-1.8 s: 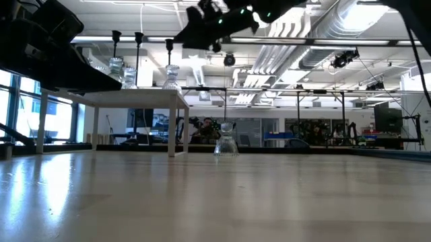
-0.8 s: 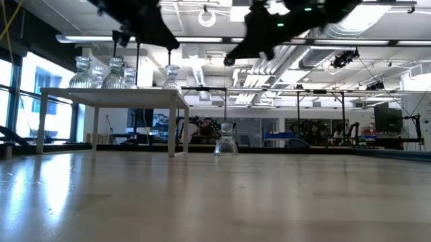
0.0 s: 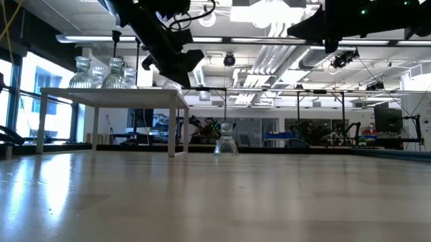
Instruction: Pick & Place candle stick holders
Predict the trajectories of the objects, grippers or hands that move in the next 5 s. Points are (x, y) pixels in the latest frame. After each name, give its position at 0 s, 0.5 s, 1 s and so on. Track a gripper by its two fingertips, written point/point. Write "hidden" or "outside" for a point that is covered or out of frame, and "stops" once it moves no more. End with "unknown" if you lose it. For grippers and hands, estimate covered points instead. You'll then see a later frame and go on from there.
ribbed glass candlestick holder: (172, 81) (170, 81) (166, 81) (162, 81) (160, 82) (158, 82) (158, 82) (158, 82) (160, 82) stops
robot's left gripper: (189, 86)/(189, 86) (181, 87)/(181, 87) (179, 89)/(179, 89) (176, 89)/(176, 89) (176, 89)/(176, 89) (174, 88)/(174, 88) (171, 79)/(171, 79) (151, 80)/(151, 80) (151, 88)/(151, 88) (149, 84)/(149, 84) (208, 81)/(208, 81)

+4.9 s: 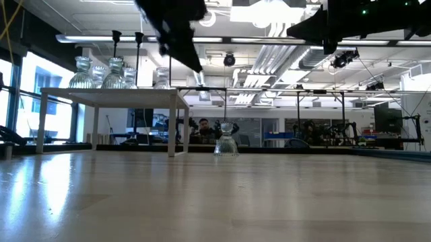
ribbed glass candlestick holder: (226, 140) (226, 140) (226, 140) (226, 140) (226, 140) (225, 138) (228, 114) (199, 73) (165, 72) (158, 77) (156, 77)
robot's left gripper: (201, 71)/(201, 71) (221, 98)/(224, 97) (220, 113)/(233, 112) (220, 119)/(233, 119) (220, 128)/(232, 130) (224, 128)/(231, 129) (229, 107)/(236, 107) (201, 46)/(206, 43) (167, 64)/(173, 64) (158, 68)/(164, 68) (156, 68)/(163, 69)

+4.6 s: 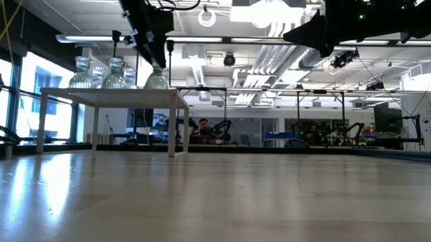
robot's left gripper: (158, 68)/(164, 68) (155, 68)/(163, 69) (156, 53)/(166, 53) (178, 25)/(178, 25) (140, 38)/(140, 38) (112, 36)/(112, 36) (116, 59)/(116, 59) (115, 67)/(115, 67) stops
robot's right gripper: (282, 37)/(282, 37) (282, 37)/(282, 37) (282, 37)/(282, 37) (289, 46)/(289, 46) (321, 39)/(321, 39) (337, 42)/(337, 42) (336, 60)/(336, 61) (330, 67)/(330, 67) (330, 75)/(330, 75) stops

